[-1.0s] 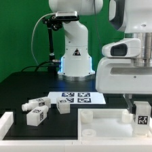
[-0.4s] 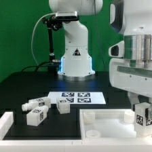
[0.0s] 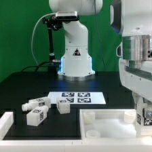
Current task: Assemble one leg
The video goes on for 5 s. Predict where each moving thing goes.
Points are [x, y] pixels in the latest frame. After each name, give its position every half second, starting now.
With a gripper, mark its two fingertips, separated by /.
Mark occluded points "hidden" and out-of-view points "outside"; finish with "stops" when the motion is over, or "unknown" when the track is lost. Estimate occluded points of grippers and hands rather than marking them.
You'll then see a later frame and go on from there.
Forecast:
gripper: [141, 111]/[147, 115] [135, 112]/outside [134, 113]/outside [136, 115]/outside [139, 114]/outside [142, 114]/[148, 118] [136, 112]/outside [132, 114]/outside [132, 115]/outside [138, 115]/[151, 117] [139, 114]/[145, 118]

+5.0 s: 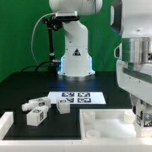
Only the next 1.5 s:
gripper: [139, 114]/[145, 118] [141, 113]/[142, 118] [141, 113]/[140, 117] [145, 103]/[146, 109]

